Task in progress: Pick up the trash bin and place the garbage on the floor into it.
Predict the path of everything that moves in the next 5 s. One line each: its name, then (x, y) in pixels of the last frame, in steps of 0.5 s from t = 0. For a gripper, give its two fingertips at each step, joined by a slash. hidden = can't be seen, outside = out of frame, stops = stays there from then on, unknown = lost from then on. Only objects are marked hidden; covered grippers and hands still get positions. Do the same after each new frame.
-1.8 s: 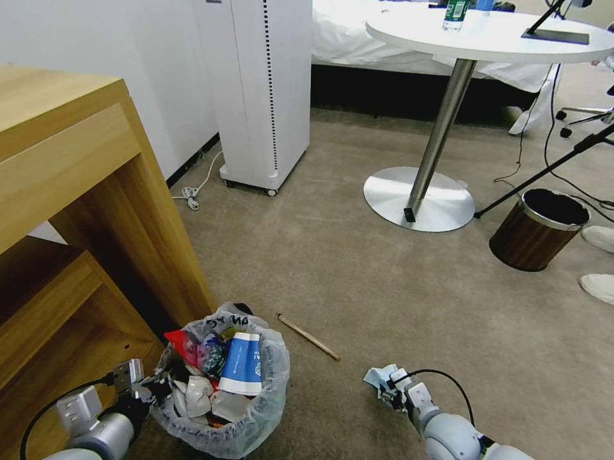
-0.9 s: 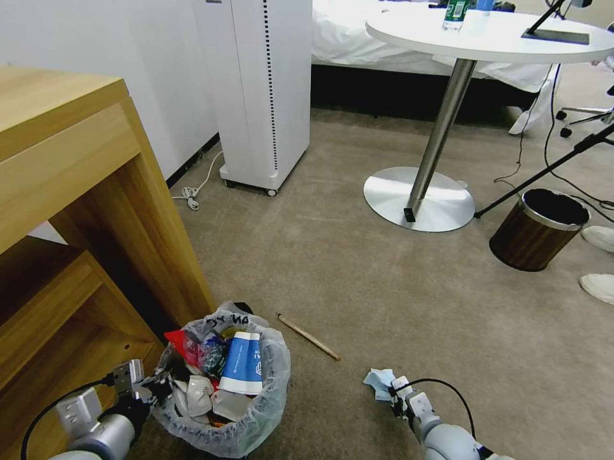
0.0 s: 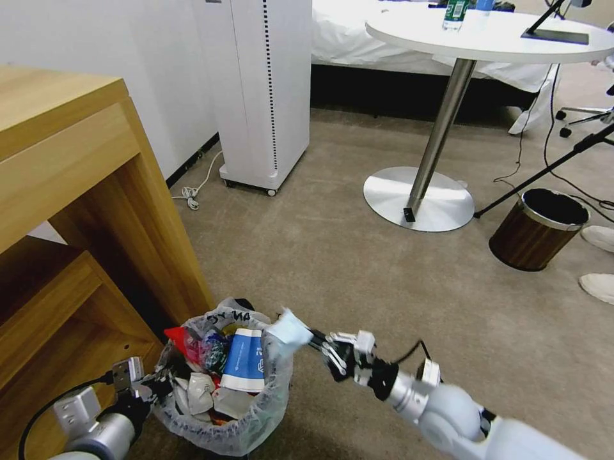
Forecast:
light blue face mask: (288, 334) (214, 346) (200, 364) (211, 365) (220, 364) (243, 371) (242, 373) (232, 366) (227, 362) (232, 367) (235, 371)
robot's right gripper: (291, 324)/(291, 324) (226, 326)/(226, 326) (215, 357)/(214, 359) (229, 335)/(213, 359) (255, 321)/(229, 361) (274, 328)/(253, 371) (272, 324)/(247, 362) (253, 315)/(226, 350) (236, 312)/(209, 350) (231, 311)/(205, 352) (254, 324)/(229, 361)

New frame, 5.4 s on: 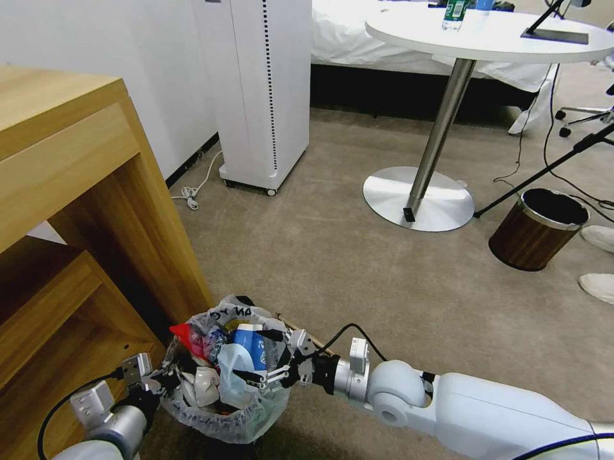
trash bin with plastic liner: (227, 374) (229, 373) (229, 375) (228, 375) (230, 372) (231, 369) (234, 367) (237, 365) stops
wooden stick: (308, 336) (308, 336) (308, 336) (308, 336) (308, 336) (308, 336) (308, 336) (308, 336) (308, 336) (316, 333) (312, 297)
robot's left gripper: (181, 357)/(182, 357) (184, 357)/(184, 357) (183, 358)/(184, 358) (182, 358)/(182, 358) (182, 359)/(183, 358) (186, 353)/(187, 352) (190, 351)/(190, 350) (194, 349)/(194, 348) stops
robot's right gripper: (260, 333)/(237, 372) (267, 328)/(245, 367) (269, 290)/(243, 326) (358, 268)/(326, 277) (363, 309)/(333, 317) (354, 334)/(327, 347) (346, 340)/(322, 354) (338, 345)/(318, 357) (333, 350)/(321, 358) (335, 355)/(334, 356) (328, 324)/(328, 324)

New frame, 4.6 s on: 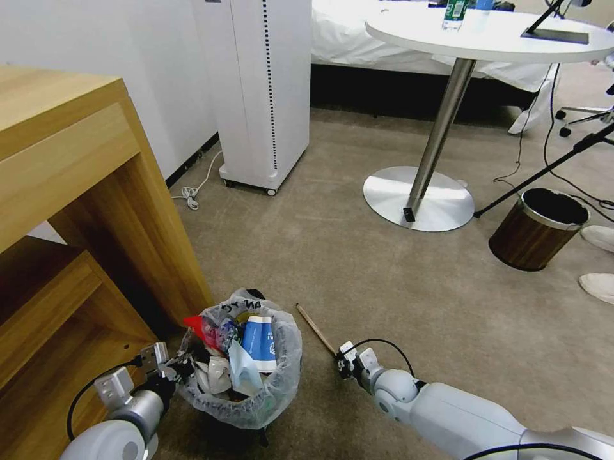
trash bin with plastic liner: (240, 363) (238, 362) (240, 359) (236, 358) (235, 359) (235, 359) (234, 360) (229, 364) (220, 370) (215, 376) (213, 377)
light blue face mask: (246, 368) (244, 367) (246, 365) (232, 380) (233, 381) (234, 382) (233, 382) (228, 386) (219, 391) (213, 394) (211, 395)
wooden stick: (319, 332) (310, 288) (236, 269) (190, 307) (197, 314) (203, 325) (201, 347) (197, 359) (188, 362) (183, 365) (182, 366)
robot's left gripper: (196, 347)/(196, 347) (194, 347)/(195, 347) (195, 344)/(196, 343) (189, 343)/(189, 343) (189, 345)/(189, 344) (189, 345)/(190, 345) (188, 346)/(189, 346) (182, 350)/(182, 350) (175, 353)/(176, 353) (172, 359)/(172, 359) (169, 369)/(169, 369)
robot's right gripper: (335, 355)/(334, 355) (325, 316)/(325, 316) (266, 312)/(266, 312) (237, 341)/(237, 342) (245, 349)/(245, 350) (247, 342)/(242, 354) (253, 325)/(235, 363) (263, 285)/(238, 327) (300, 236)/(270, 274) (326, 206)/(294, 240) (342, 192)/(308, 224)

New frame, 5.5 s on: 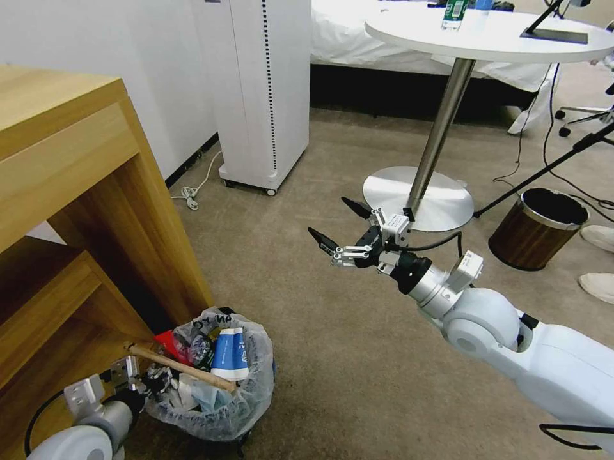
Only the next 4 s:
robot's left gripper: (157, 372)/(175, 364) (124, 375)/(168, 359) (108, 360)/(157, 345) (102, 316)/(156, 305) (105, 307)/(158, 297) (113, 310)/(164, 305) stops
robot's right gripper: (345, 199)/(312, 229) (348, 199)/(313, 227) (373, 185)/(335, 205) (509, 161)/(461, 161) (534, 228)/(484, 218) (503, 251)/(458, 238) (491, 256)/(448, 244) stops

